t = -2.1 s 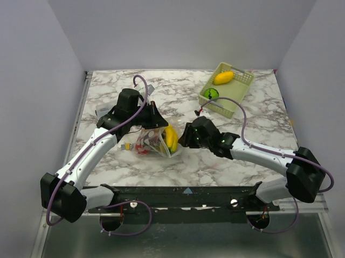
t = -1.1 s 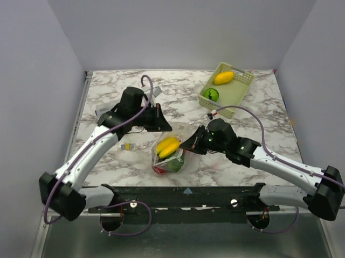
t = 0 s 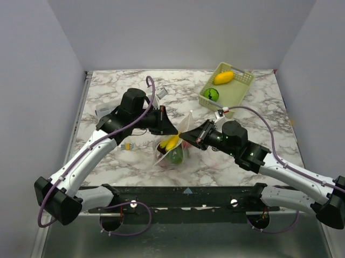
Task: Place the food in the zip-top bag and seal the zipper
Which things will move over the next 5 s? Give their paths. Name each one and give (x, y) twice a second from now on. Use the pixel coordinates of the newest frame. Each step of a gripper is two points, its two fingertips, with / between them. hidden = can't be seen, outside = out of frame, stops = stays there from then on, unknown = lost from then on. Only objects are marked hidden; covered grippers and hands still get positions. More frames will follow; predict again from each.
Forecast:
clear zip-top bag of toy food: (172, 146) (174, 149) (170, 149) (170, 148) (171, 149) (171, 147) (173, 149) (174, 154) (175, 159) (176, 161) (178, 159)
robot's left gripper: (178, 132)/(178, 132) (178, 133)/(178, 133) (172, 137)/(179, 142) (169, 133)/(180, 139) (170, 136)/(183, 145) (172, 135)/(172, 135) (172, 141)/(172, 141) (172, 146)/(173, 146) (175, 150)/(175, 150) (175, 141)/(180, 151) (183, 135)/(189, 144)
robot's right gripper: (181, 134)/(181, 134) (179, 134)/(179, 134) (179, 133)/(179, 133) (181, 134)/(181, 134) (178, 132)/(178, 132) (178, 124)/(183, 129) (195, 123)/(202, 117) (198, 142)/(196, 133) (193, 143)/(190, 134) (190, 139)/(190, 138) (189, 133)/(190, 132)

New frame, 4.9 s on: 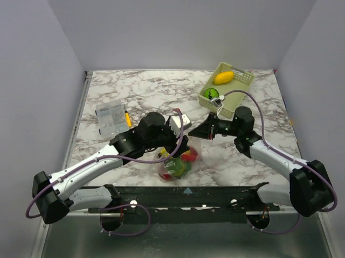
clear zip-top bag of toy food: (178, 160) (178, 158) (170, 158) (170, 160) stops
robot's left gripper: (183, 136)/(190, 148) (187, 139)/(187, 139) (179, 142)/(179, 142) (181, 146)/(181, 147) (182, 147)/(182, 147) (182, 147)/(182, 147) (180, 137)/(186, 152) (185, 141)/(186, 143) (184, 147)/(185, 147) stops
robot's right gripper: (189, 133)/(189, 133) (190, 129)/(194, 128) (193, 144)/(192, 136) (193, 142)/(194, 133) (189, 142)/(189, 138) (191, 142)/(191, 140) (187, 139)/(188, 139) (188, 144)/(189, 142) (198, 142)/(201, 134) (192, 147)/(192, 137) (191, 145)/(192, 139)

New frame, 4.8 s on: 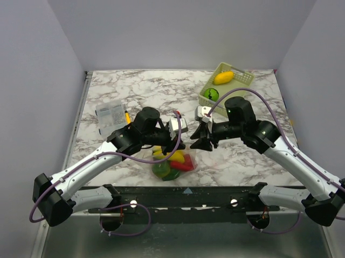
robot's right gripper: (190, 147)/(190, 139) (192, 143)/(192, 141) (190, 142)/(190, 142) (185, 144)/(185, 144) (181, 148)/(181, 144) (188, 149)/(193, 140) (191, 148)/(192, 145) (188, 150)/(188, 149) (188, 150)/(188, 150) (188, 149)/(188, 149) (189, 144)/(189, 144)

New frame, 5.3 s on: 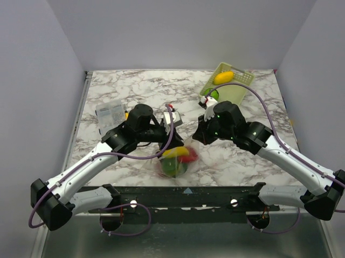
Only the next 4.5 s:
clear zip-top bag of toy food: (175, 159) (181, 155) (187, 152) (189, 151) (188, 148) (184, 139) (180, 131) stops
robot's left gripper: (184, 143)/(184, 144) (177, 144)/(178, 146) (170, 148)/(171, 150) (165, 151)/(166, 153) (155, 140)/(163, 151) (133, 125)/(150, 137) (130, 126)/(147, 137) (121, 122)/(143, 134) (97, 114)/(122, 124) (72, 113)/(100, 123)
robot's right gripper: (195, 135)/(195, 135) (204, 128)/(204, 128) (212, 127)/(212, 127) (215, 127)/(215, 127) (215, 127)/(215, 127) (207, 119)/(207, 119) (203, 118)/(205, 117) (205, 106)/(222, 105) (238, 108)/(260, 107) (265, 110)/(284, 107)

